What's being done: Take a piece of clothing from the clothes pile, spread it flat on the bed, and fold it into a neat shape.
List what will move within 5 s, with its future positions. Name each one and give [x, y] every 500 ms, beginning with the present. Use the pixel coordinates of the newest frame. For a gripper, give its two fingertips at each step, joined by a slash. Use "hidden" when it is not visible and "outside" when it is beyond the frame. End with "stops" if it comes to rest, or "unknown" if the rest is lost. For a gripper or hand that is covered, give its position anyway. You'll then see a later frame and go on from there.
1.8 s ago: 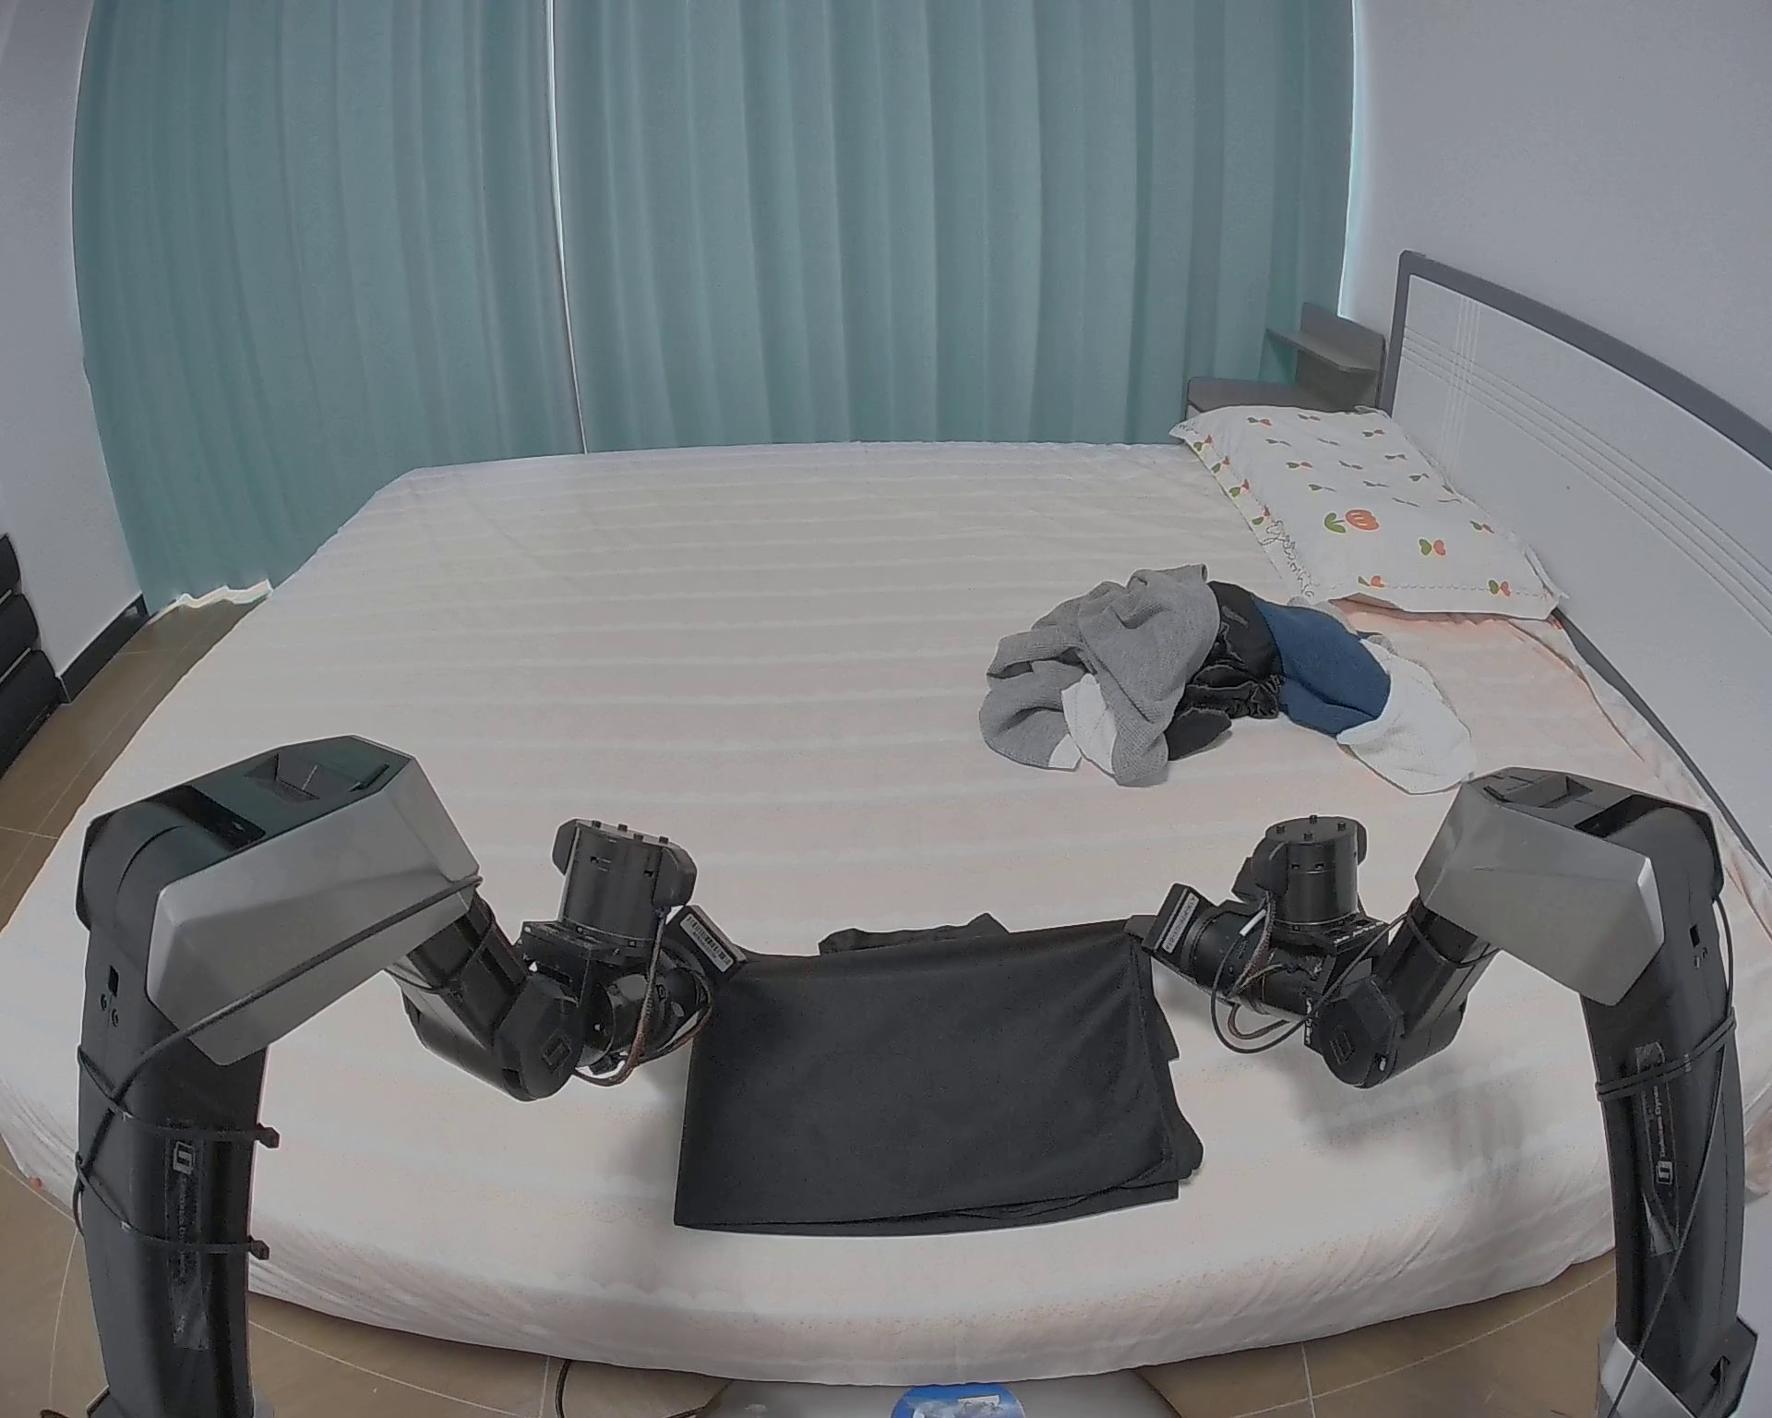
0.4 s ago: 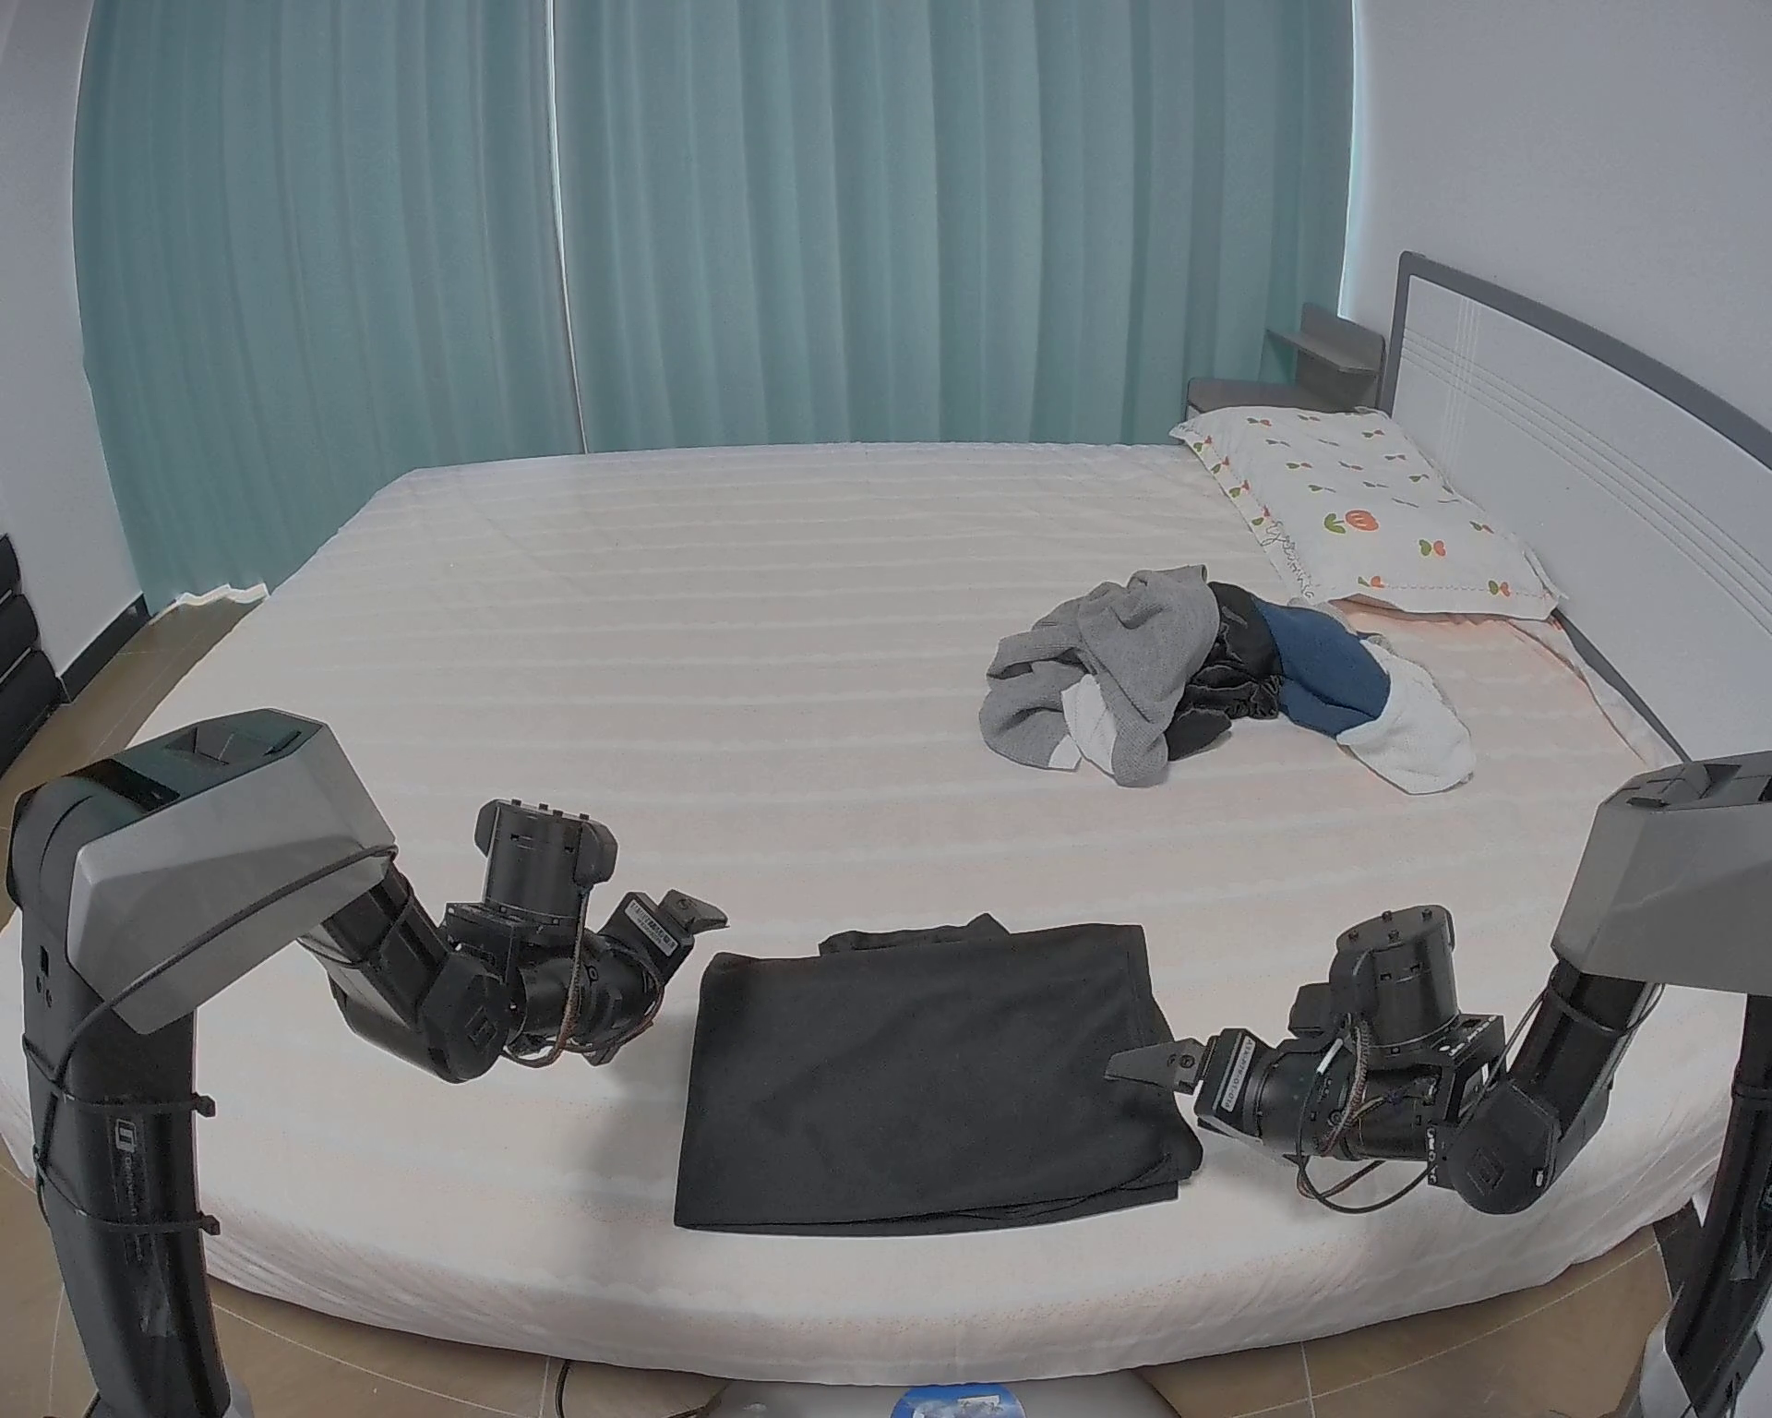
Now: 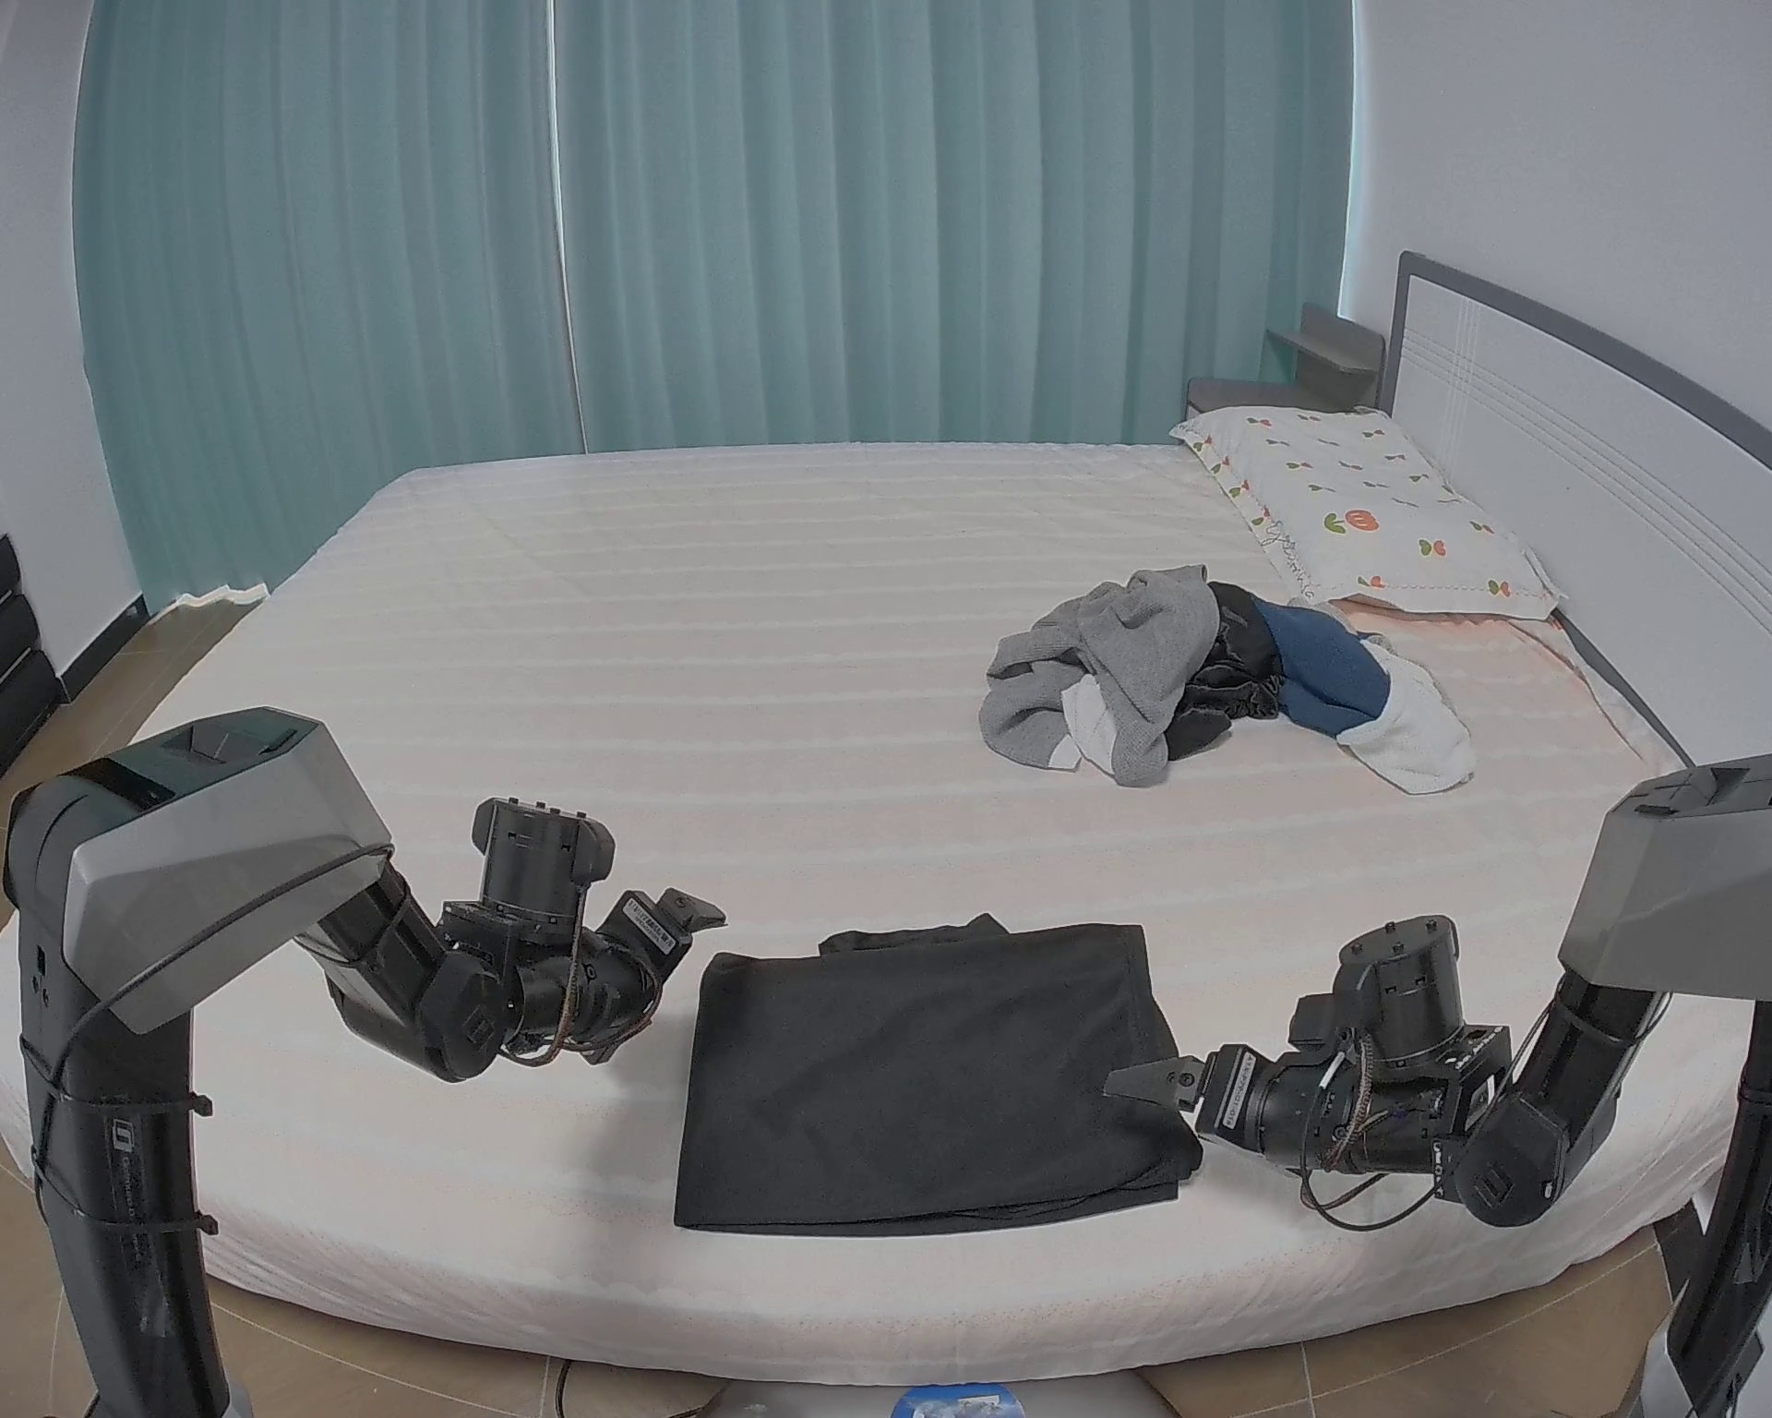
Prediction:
robot's left gripper: [646, 1017]/[718, 921] [647, 1016]/[718, 920] [645, 1015]/[717, 918] [645, 1017]/[717, 921] [646, 1053]/[731, 971] [681, 1081]/[781, 1034] [697, 1091]/[784, 1056] [732, 1076]/[738, 1074] [729, 1072]/[735, 1069] stops
robot's right gripper: [1111, 1071]/[1201, 1118] [1115, 1128]/[1192, 1151] [1184, 1163]/[1190, 1164] [1164, 1152]/[1220, 1162] [1162, 1070]/[1257, 1100] [1237, 1028]/[1296, 1098] stops

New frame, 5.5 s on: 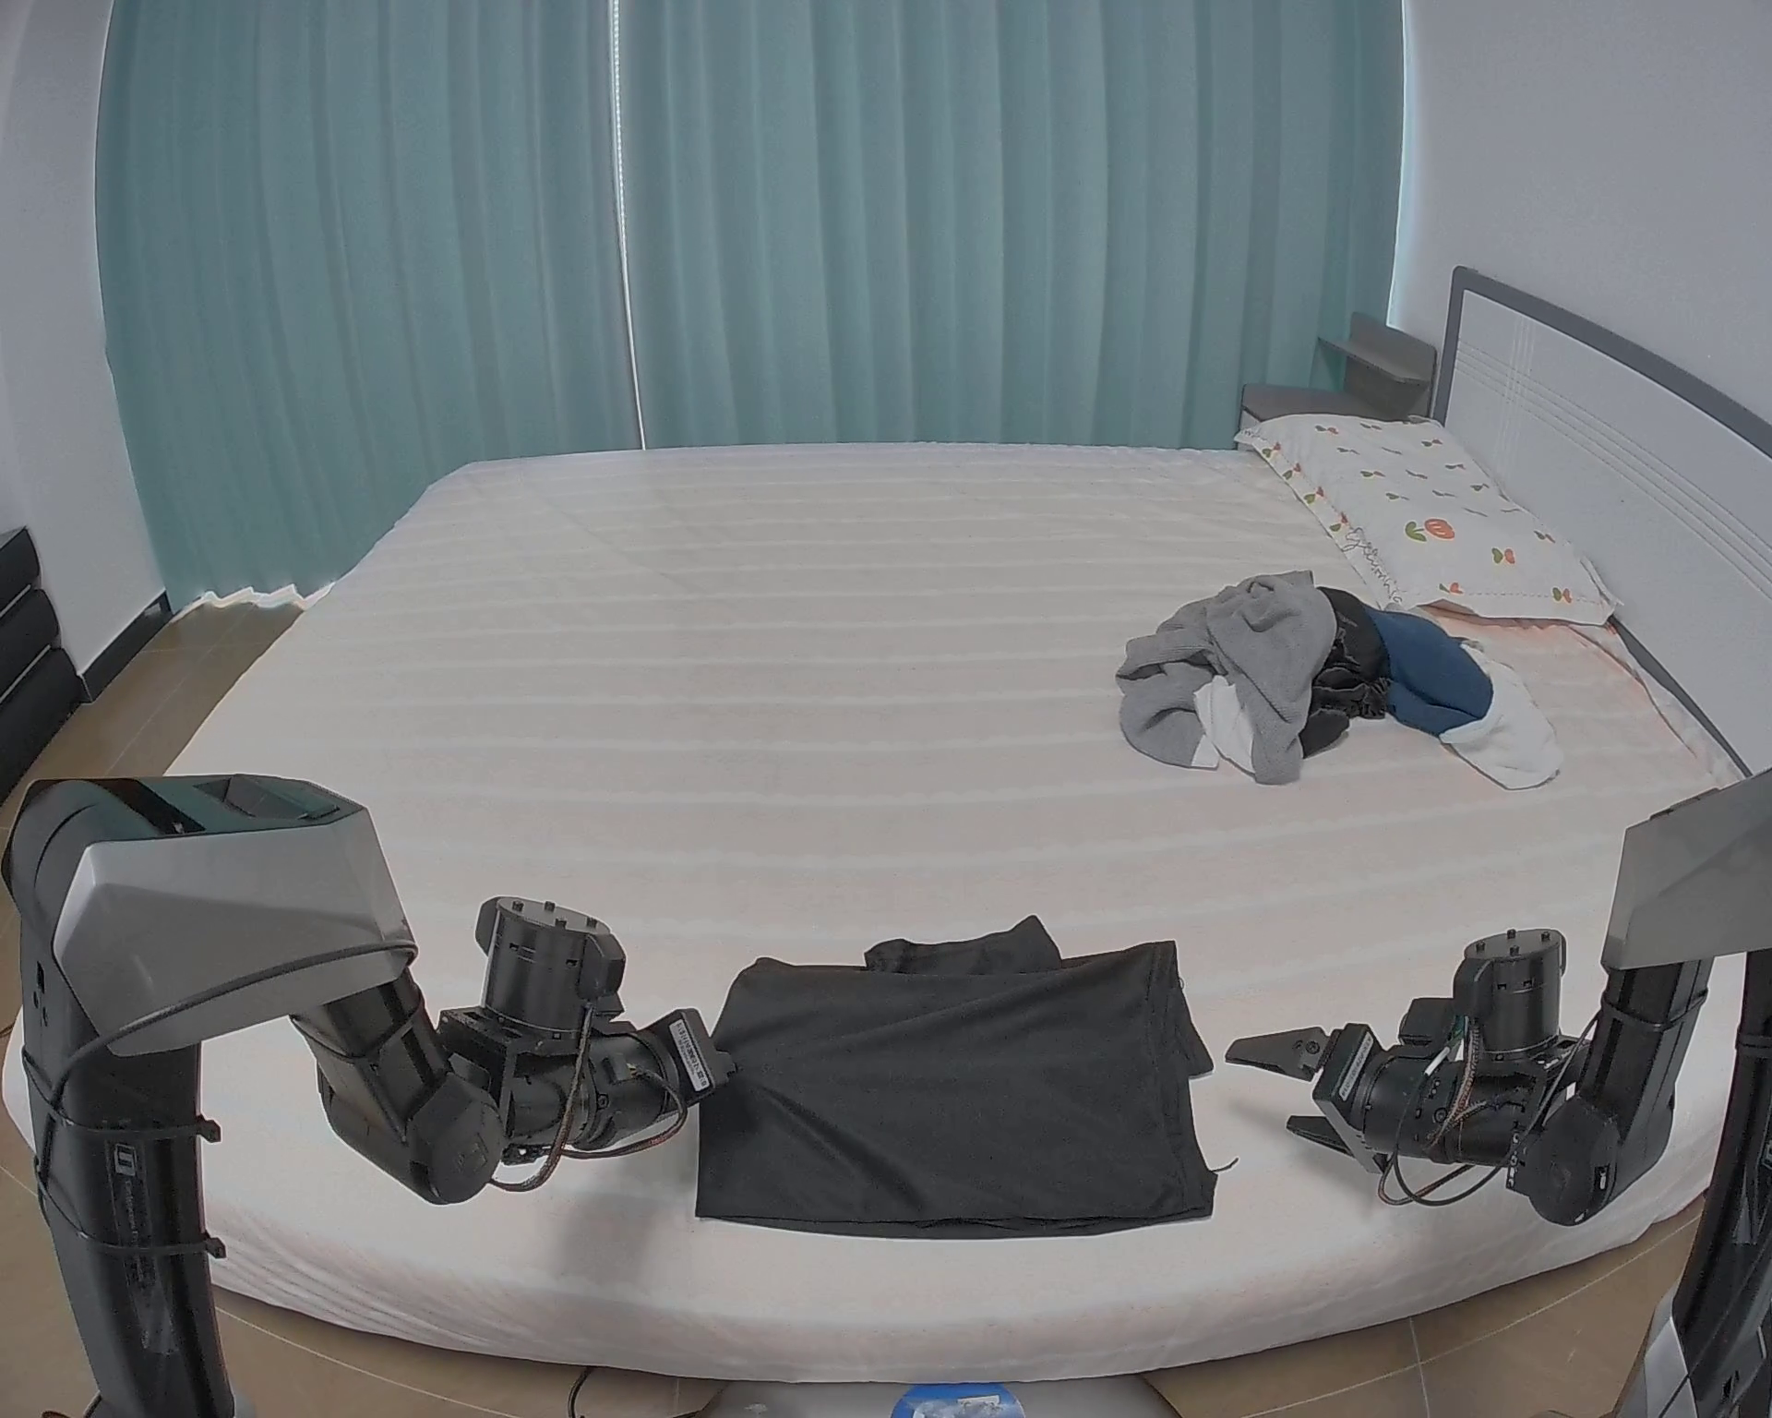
robot's left gripper: [717, 1065]/[723, 1062] [715, 1067]/[720, 1064] [705, 1077]/[711, 1074] [711, 1083]/[717, 1080] [667, 1110]/[774, 1058] [657, 1079]/[758, 1016] [539, 968]/[642, 890] [272, 888]/[382, 805] [5, 887]/[87, 826] outside outside
robot's right gripper: [1235, 1038]/[1293, 1108] [1234, 1039]/[1292, 1109] [1234, 1040]/[1292, 1110] [1234, 1040]/[1292, 1110] [1234, 1041]/[1292, 1110] [1238, 1032]/[1298, 1101] [1268, 983]/[1353, 1029] [1470, 900]/[1560, 909] [1611, 1050]/[1703, 1002] [1745, 1085]/outside outside

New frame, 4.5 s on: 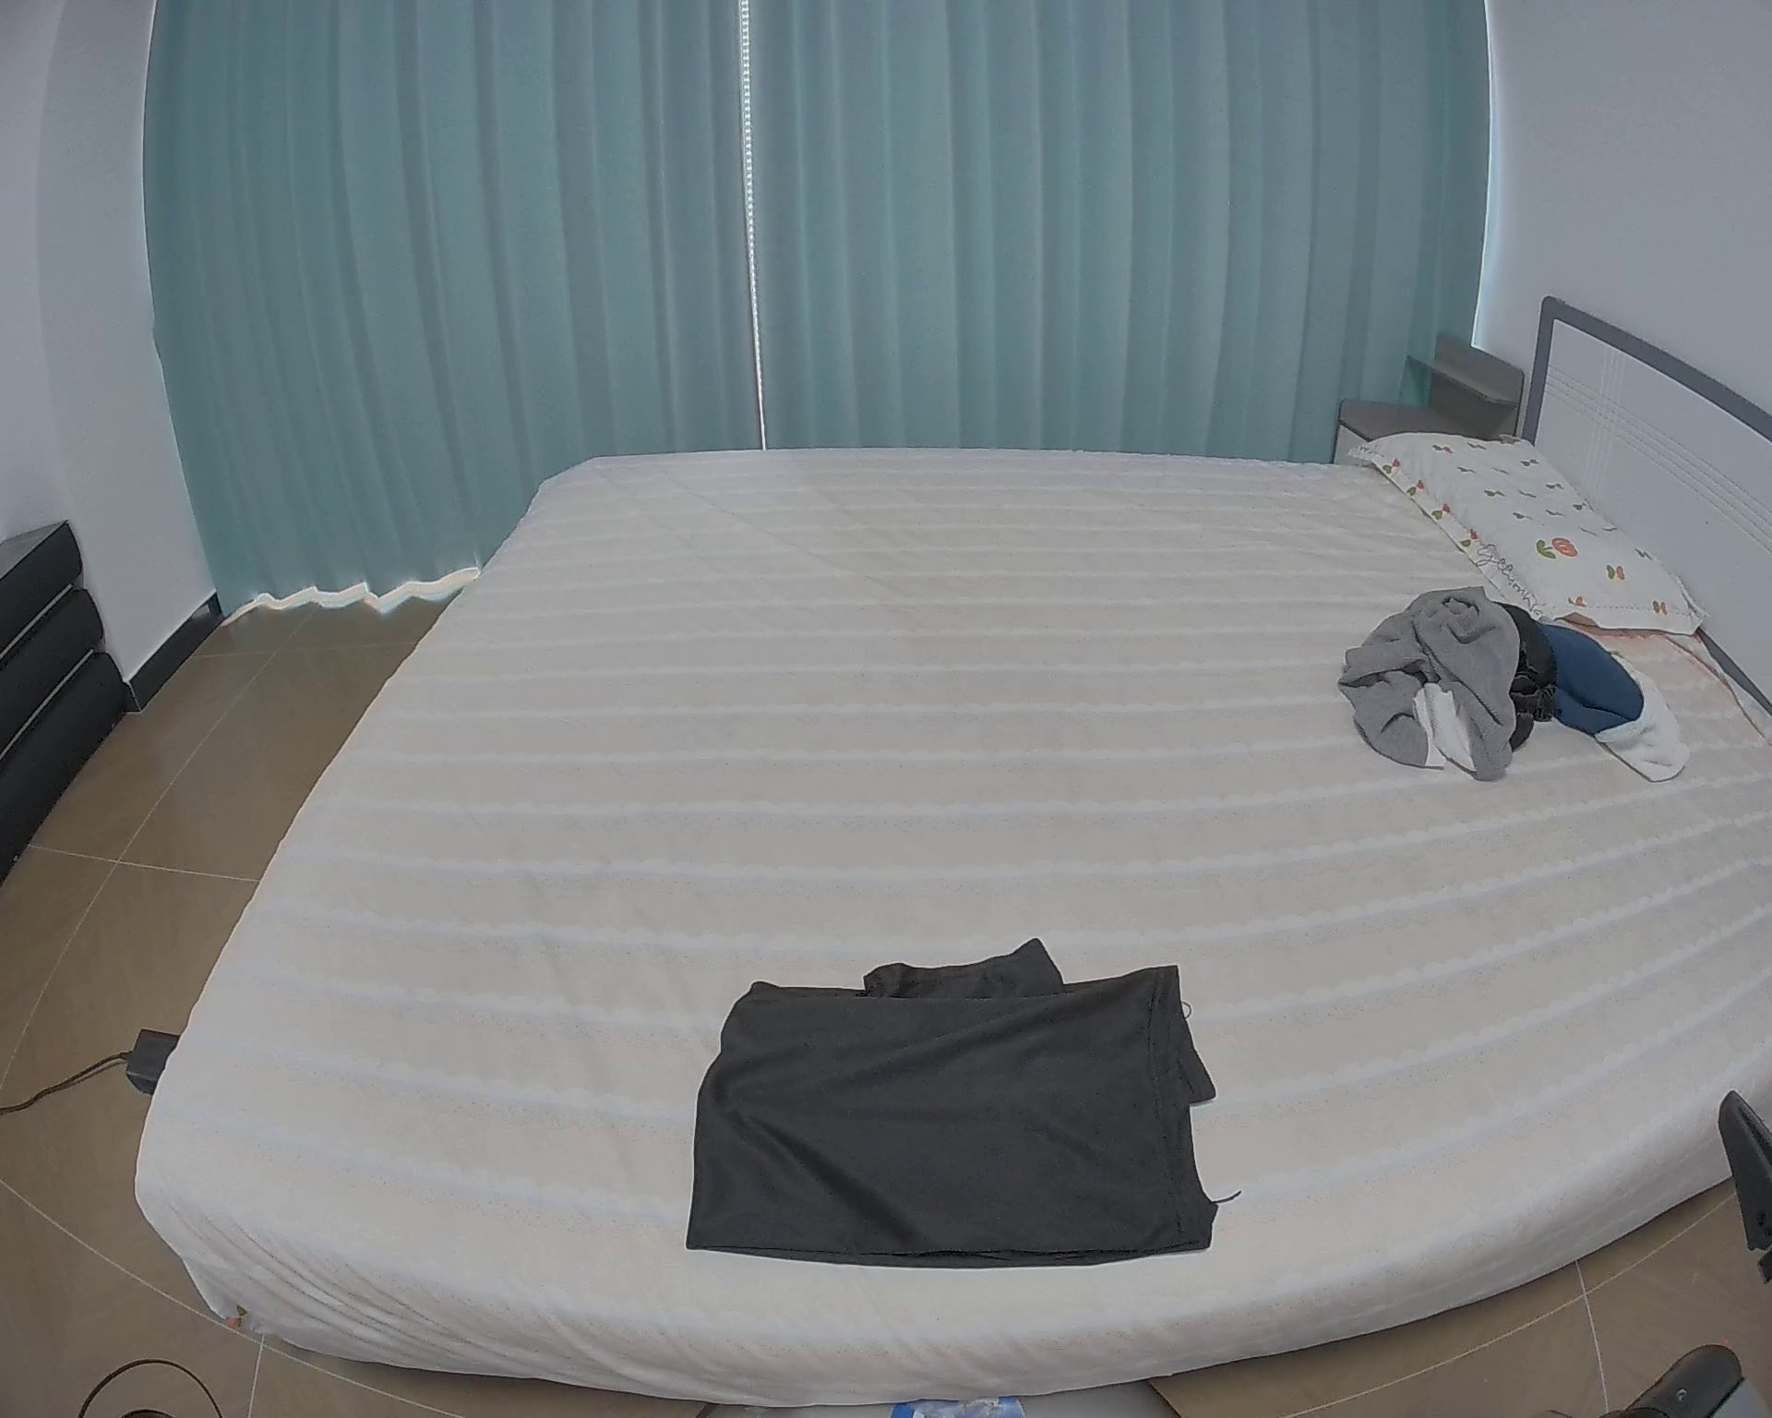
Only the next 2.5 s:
robot's left gripper: outside outside outside outside/[60, 1127] [56, 1156]/[179, 1222] [79, 1179]/[200, 1240]
robot's right gripper: [1745, 1085]/outside outside outside [1739, 1123]/outside [1657, 1199]/[1751, 1139] [1659, 1197]/[1754, 1136]

